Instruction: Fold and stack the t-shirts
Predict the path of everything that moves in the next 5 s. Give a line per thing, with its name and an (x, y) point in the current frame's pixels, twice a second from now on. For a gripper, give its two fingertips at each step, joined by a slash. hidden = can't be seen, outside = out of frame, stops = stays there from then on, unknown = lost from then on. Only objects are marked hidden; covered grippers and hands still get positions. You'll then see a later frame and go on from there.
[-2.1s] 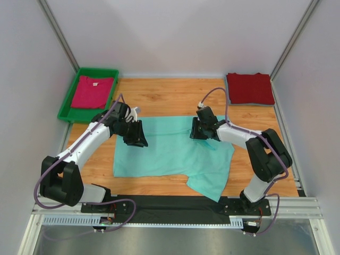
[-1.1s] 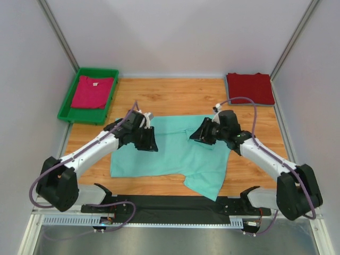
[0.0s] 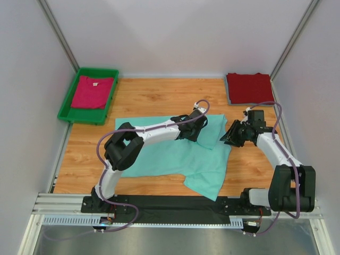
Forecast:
robot's left gripper: (190, 135)/(195, 137) (186, 136)/(190, 138) (183, 135)/(186, 136) (175, 137)/(179, 138) (171, 125)/(175, 125) (181, 123)/(184, 123) (193, 127)/(195, 127) (191, 133)/(193, 133) (188, 136)/(190, 136) (187, 137)/(189, 137) (185, 135)/(187, 135)
robot's right gripper: (220, 140)/(224, 142) (220, 140)/(223, 142) (215, 137)/(217, 138) (194, 131)/(195, 131) (187, 132)/(187, 132) (185, 142)/(185, 142) (205, 133)/(208, 135) (206, 150)/(209, 153) (207, 147)/(209, 150) (208, 144)/(210, 147) (208, 145)/(208, 145)

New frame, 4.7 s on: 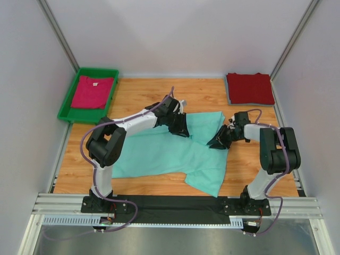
teal t-shirt: (174, 148) (174, 148) (174, 149) (174, 150) (174, 150) (175, 149) (177, 141) (177, 138) stops
robot's left gripper: (186, 136)/(189, 136) (185, 135)/(187, 135) (187, 131)/(189, 131) (169, 128)/(171, 127) (144, 129)/(146, 129) (133, 131)/(135, 130) (130, 120)/(135, 119) (119, 151)/(123, 148) (116, 161)/(120, 157) (115, 166)/(119, 162) (116, 164)/(117, 163)
robot's right gripper: (207, 144)/(210, 146) (209, 144)/(209, 144) (211, 148)/(211, 148) (212, 147)/(216, 150) (215, 116)/(216, 117) (214, 118)/(215, 119) (217, 108)/(222, 111) (215, 131)/(223, 136) (217, 155)/(225, 160) (218, 163)/(227, 169) (219, 167)/(227, 173)

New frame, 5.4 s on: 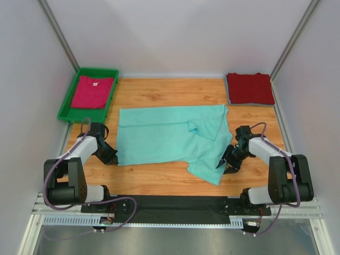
teal t-shirt: (177, 138) (177, 139) (177, 142) (177, 142) (176, 135) (175, 132) stops
robot's left gripper: (117, 163)/(117, 163) (117, 165)/(117, 165) (116, 166)/(116, 166) (115, 171)/(115, 171) (114, 152)/(114, 152) (117, 139)/(117, 139) (118, 135)/(118, 135) (119, 135)/(119, 135) (114, 136)/(120, 130) (134, 139)/(138, 137) (135, 141)/(137, 140)
robot's right gripper: (217, 168)/(223, 173) (217, 169)/(222, 173) (222, 173)/(222, 173) (228, 172)/(228, 172) (227, 147)/(227, 147) (224, 133)/(224, 133) (221, 128)/(221, 128) (219, 127)/(219, 127) (220, 117)/(225, 120) (183, 133)/(185, 133) (184, 137)/(184, 137)

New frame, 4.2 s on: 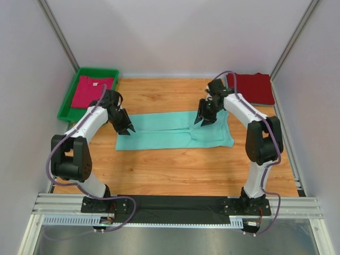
teal t-shirt: (175, 131) (175, 130) (175, 129) (175, 129) (176, 128) (176, 128) (172, 130) (163, 134) (162, 137) (162, 138) (161, 139)
robot's left gripper: (130, 134)/(134, 131) (135, 140)/(137, 139) (135, 142)/(137, 141) (134, 143)/(137, 142) (132, 140)/(134, 139) (131, 143)/(133, 142) (129, 149)/(129, 148) (137, 169)/(138, 169) (153, 173)/(157, 172) (142, 154)/(151, 152) (138, 156)/(145, 155)
robot's right gripper: (196, 123)/(202, 125) (183, 136)/(184, 136) (184, 130)/(185, 130) (185, 128)/(186, 128) (203, 123)/(209, 125) (224, 135)/(224, 135) (217, 129)/(217, 129) (211, 108)/(211, 108) (204, 106)/(207, 107) (181, 126)/(188, 128) (178, 132)/(178, 132)

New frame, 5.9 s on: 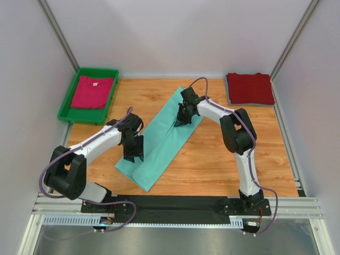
teal t-shirt: (160, 138) (162, 137) (169, 134) (174, 134) (174, 134) (174, 134) (174, 134) (173, 137) stops
robot's left gripper: (135, 161)/(143, 160) (139, 168)/(146, 167) (158, 165)/(166, 163) (144, 165)/(152, 163) (141, 169)/(149, 168) (140, 173)/(147, 172) (144, 173)/(144, 173) (147, 178)/(147, 178) (149, 181)/(153, 180) (142, 173)/(147, 172) (143, 178)/(150, 177)
robot's right gripper: (176, 126)/(176, 126) (176, 125)/(176, 125) (178, 116)/(181, 116) (192, 138)/(200, 139) (188, 176)/(196, 178) (183, 179)/(189, 181) (185, 181)/(185, 181) (188, 182)/(188, 182) (195, 179)/(199, 179) (178, 133)/(188, 132) (171, 129)/(181, 128)

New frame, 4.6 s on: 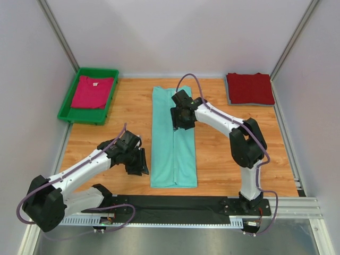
teal t-shirt: (173, 138) (173, 137) (172, 131) (172, 129) (172, 129) (172, 129) (172, 129) (172, 129) (172, 133) (173, 145) (173, 147)
robot's left gripper: (142, 174)/(148, 173) (143, 179)/(149, 178) (148, 173)/(155, 171) (151, 169)/(157, 167) (150, 166)/(156, 164) (152, 167)/(157, 165) (153, 167)/(157, 166) (155, 168)/(156, 167) (155, 170)/(155, 170) (150, 188)/(150, 188) (155, 175)/(155, 175)
robot's right gripper: (176, 130)/(185, 129) (170, 127)/(181, 126) (172, 118)/(182, 117) (195, 134)/(211, 133) (194, 156)/(202, 157) (193, 161)/(199, 163) (192, 162)/(196, 163) (191, 163)/(194, 164) (194, 167)/(194, 167) (198, 185)/(198, 185) (197, 178)/(197, 178)

